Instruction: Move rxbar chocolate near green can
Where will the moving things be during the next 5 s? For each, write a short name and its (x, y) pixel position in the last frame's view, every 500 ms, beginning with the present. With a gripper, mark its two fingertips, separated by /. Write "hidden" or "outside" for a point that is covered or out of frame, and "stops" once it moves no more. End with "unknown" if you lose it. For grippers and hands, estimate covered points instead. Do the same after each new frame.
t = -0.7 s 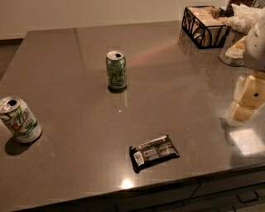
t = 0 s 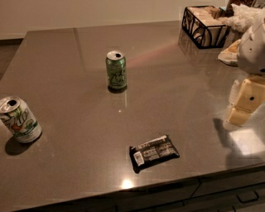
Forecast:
black rxbar chocolate bar: (154, 153) (154, 153) (154, 153) (154, 153) (154, 153) (154, 153) (154, 153) (154, 150) (149, 139) (144, 122) (140, 104)
robot gripper: (228, 128)/(219, 57) (210, 148)/(194, 74) (193, 168)/(169, 90) (174, 180)/(150, 103) (161, 187)/(137, 113) (156, 176)/(139, 126) (151, 166)/(141, 140) (150, 163)/(141, 138) (145, 149)/(139, 127) (138, 131)/(136, 111) (132, 110)/(133, 94)

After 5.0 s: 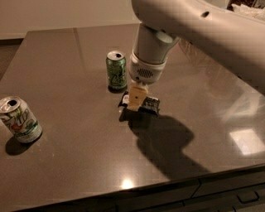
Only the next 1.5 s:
black rxbar chocolate bar: (140, 104) (141, 97) (143, 92) (144, 92)
robot gripper: (132, 110)/(133, 94) (131, 103)/(134, 88) (132, 97)/(136, 84) (132, 95)/(136, 82)

